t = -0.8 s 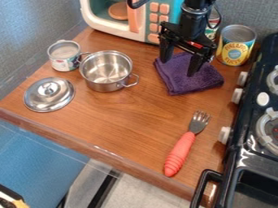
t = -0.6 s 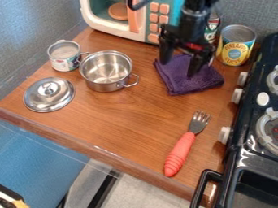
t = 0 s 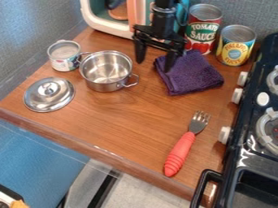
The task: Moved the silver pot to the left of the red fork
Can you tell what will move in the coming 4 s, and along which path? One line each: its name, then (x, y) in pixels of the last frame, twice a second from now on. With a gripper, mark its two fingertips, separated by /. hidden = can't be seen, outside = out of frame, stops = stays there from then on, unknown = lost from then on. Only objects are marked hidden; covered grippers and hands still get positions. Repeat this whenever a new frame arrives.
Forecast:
silver pot: (106, 71) (106, 71) (106, 71) (105, 71) (99, 69) (98, 64) (112, 69) (121, 90) (124, 110)
black robot gripper: (139, 63)/(166, 72) (120, 61)/(147, 68) (113, 61)/(140, 68) (107, 63)/(133, 68) (113, 67)/(126, 70) (116, 71)/(123, 73) (132, 78)/(138, 80) (141, 101)/(147, 104) (143, 125)/(149, 129)

